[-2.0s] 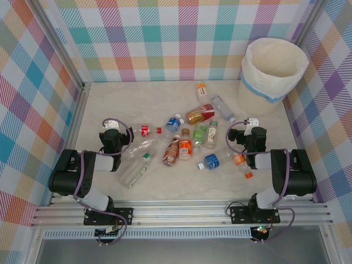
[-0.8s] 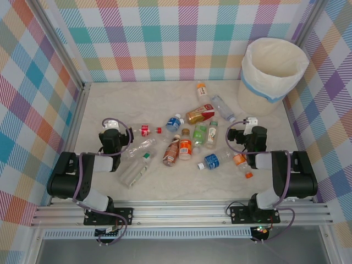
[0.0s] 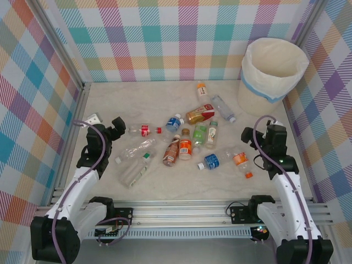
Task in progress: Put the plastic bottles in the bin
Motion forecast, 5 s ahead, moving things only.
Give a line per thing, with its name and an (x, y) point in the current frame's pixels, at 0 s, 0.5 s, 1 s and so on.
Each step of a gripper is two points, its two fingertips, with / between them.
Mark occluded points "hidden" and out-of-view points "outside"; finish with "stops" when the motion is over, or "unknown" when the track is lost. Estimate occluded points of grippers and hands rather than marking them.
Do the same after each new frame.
clear bottle with orange label and orange cap: (240, 160) (240, 160) (240, 160) (240, 160) (241, 152) (243, 144) (247, 86) (249, 51) hidden hidden hidden
robot's left gripper: (99, 129)/(117, 119) (99, 133)/(115, 122) (95, 134)/(111, 122) (95, 136)/(111, 123) (97, 139)/(112, 127) (100, 139)/(116, 127) (101, 139)/(114, 126) (100, 142)/(113, 128) (99, 147)/(113, 133) (100, 149)/(114, 135) (107, 151)/(125, 140)
robot's right gripper: (248, 131)/(267, 140) (243, 156)/(262, 165) (233, 157)/(252, 164) (232, 157)/(250, 163) (235, 153)/(246, 157) (239, 144)/(248, 148) (239, 102)/(247, 105) (252, 29)/(263, 33) (267, 29)/(282, 34) (260, 38)/(282, 45) (234, 77)/(252, 79)

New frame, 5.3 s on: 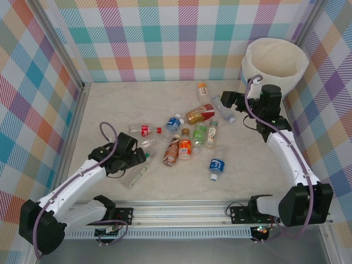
square clear bottle with green neck band: (135, 170) (139, 172) (145, 173) (149, 172) (163, 155) (178, 139) (181, 136) (185, 128) (214, 89) (254, 62) hidden
robot's left gripper: (120, 164)/(140, 157) (130, 172)/(150, 168) (139, 176)/(157, 176) (145, 174)/(155, 176) (160, 157)/(169, 160) (176, 141)/(183, 146) (178, 137)/(186, 143) (169, 130)/(186, 139) (163, 128)/(183, 135) (153, 129)/(173, 129) (146, 134)/(164, 130)
robot's right gripper: (223, 93)/(239, 95) (218, 94)/(234, 95) (218, 94)/(235, 95) (219, 94)/(235, 96) (216, 97)/(231, 100) (181, 115)/(191, 114) (181, 116)/(185, 116) (186, 108)/(191, 107) (216, 73)/(223, 73) (273, 26)/(284, 29) (270, 36)/(284, 39)

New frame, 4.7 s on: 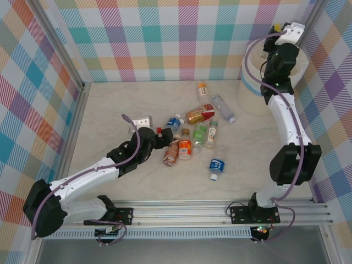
blue-label water bottle: (217, 162) (217, 162) (217, 162) (217, 162) (217, 162) (217, 162) (218, 162) (221, 162) (226, 149) (227, 118) hidden
robot's left gripper: (148, 132)/(167, 129) (144, 135)/(162, 130) (140, 136)/(159, 130) (140, 138)/(158, 131) (140, 138)/(157, 129) (136, 139)/(151, 129) (135, 140)/(150, 129) (135, 140)/(150, 128) (137, 138)/(151, 126) (134, 137)/(148, 124) (135, 138)/(148, 125)
robot's right gripper: (279, 25)/(289, 28) (267, 40)/(283, 44) (264, 42)/(285, 47) (243, 67)/(263, 67) (219, 122)/(234, 123) (213, 151)/(231, 155) (210, 161)/(228, 167) (215, 160)/(227, 163) (220, 147)/(232, 148) (214, 106)/(227, 105) (236, 63)/(250, 64)

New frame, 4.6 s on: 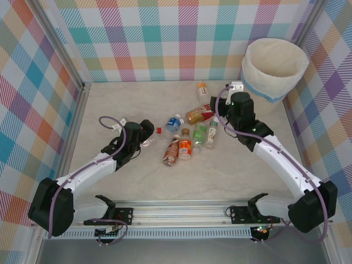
unlabelled clear bottle with white cap: (137, 150) (137, 150) (137, 150) (137, 150) (137, 150) (137, 150) (137, 150) (138, 150) (140, 150) (143, 151) (147, 155)
robot's left gripper: (134, 137)/(147, 124) (135, 138)/(148, 126) (134, 140)/(147, 127) (133, 140)/(148, 130) (137, 134)/(155, 128) (137, 131)/(154, 125) (141, 128)/(157, 121) (131, 136)/(150, 136) (129, 144)/(148, 146) (136, 147)/(154, 148) (142, 153)/(160, 156)
robot's right gripper: (215, 97)/(229, 97) (240, 57)/(255, 59) (272, 30)/(286, 35) (263, 43)/(284, 49) (261, 53)/(284, 59) (259, 59)/(282, 65) (252, 67)/(274, 72) (240, 89)/(259, 94) stops

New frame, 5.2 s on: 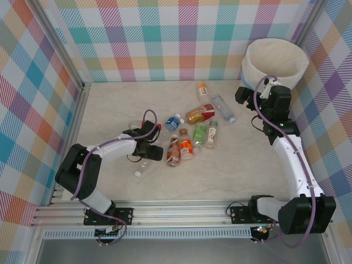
unlabelled clear bottle with white cap: (149, 157) (150, 150) (162, 130) (175, 112) (178, 110) (191, 101) (234, 69) (274, 37) (282, 28) hidden hidden
robot's left gripper: (142, 153)/(157, 156) (146, 144)/(156, 146) (157, 122)/(165, 121) (173, 109)/(178, 108) (171, 110)/(180, 107) (151, 111)/(166, 105) (122, 128)/(139, 117) (122, 129)/(138, 118) (120, 132)/(136, 120) (123, 136)/(139, 124) (129, 135)/(143, 123)
robot's right gripper: (241, 90)/(259, 96) (230, 94)/(247, 99) (194, 115)/(206, 112) (168, 132)/(178, 125) (170, 126)/(177, 122) (183, 116)/(192, 114) (216, 85)/(228, 83) (259, 50)/(273, 52) (258, 44)/(279, 48) (254, 56)/(276, 60) (231, 92)/(248, 90)

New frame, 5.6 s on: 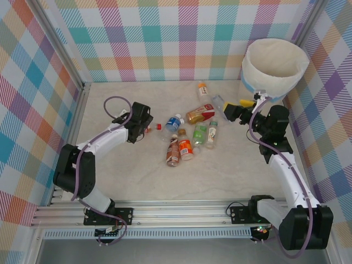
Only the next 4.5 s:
clear cola bottle with red label and red cap: (144, 127) (144, 127) (143, 127) (144, 126) (154, 123) (164, 120) (173, 117) (182, 114) (192, 110) (216, 91)
robot's left gripper: (133, 134)/(145, 119) (136, 134)/(141, 116) (135, 131)/(137, 121) (134, 128)/(138, 119) (149, 110)/(156, 105) (164, 107)/(171, 103) (169, 109)/(176, 105) (166, 109)/(178, 103) (154, 112)/(167, 105) (143, 120)/(158, 112)
robot's right gripper: (226, 103)/(240, 101) (229, 107)/(244, 103) (231, 111)/(248, 107) (228, 109)/(242, 108) (191, 123)/(202, 123) (167, 120)/(176, 117) (162, 123)/(168, 121) (168, 123)/(176, 121) (183, 117)/(192, 115) (205, 95)/(215, 96)

